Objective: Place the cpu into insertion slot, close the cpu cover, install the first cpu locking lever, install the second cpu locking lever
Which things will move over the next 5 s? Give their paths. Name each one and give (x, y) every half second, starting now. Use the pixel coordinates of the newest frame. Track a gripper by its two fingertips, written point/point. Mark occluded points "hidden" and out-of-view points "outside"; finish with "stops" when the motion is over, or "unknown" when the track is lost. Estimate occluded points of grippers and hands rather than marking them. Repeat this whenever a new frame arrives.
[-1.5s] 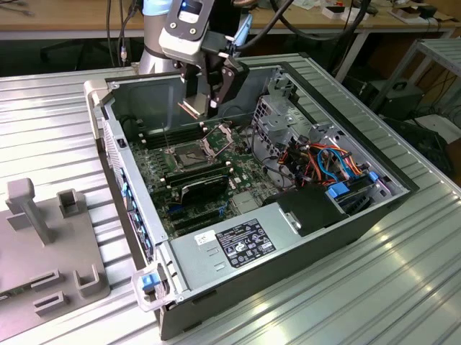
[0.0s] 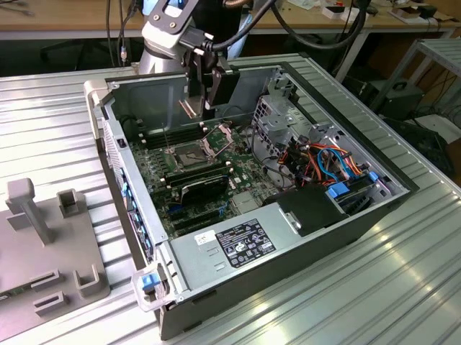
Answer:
gripper: (208, 119)/(196, 101) (207, 120)/(197, 102) (206, 120)/(198, 102) (206, 120)/(198, 102) (206, 120)/(198, 102) (205, 121)/(199, 102) (203, 121)/(200, 103) (202, 122)/(201, 103) stops

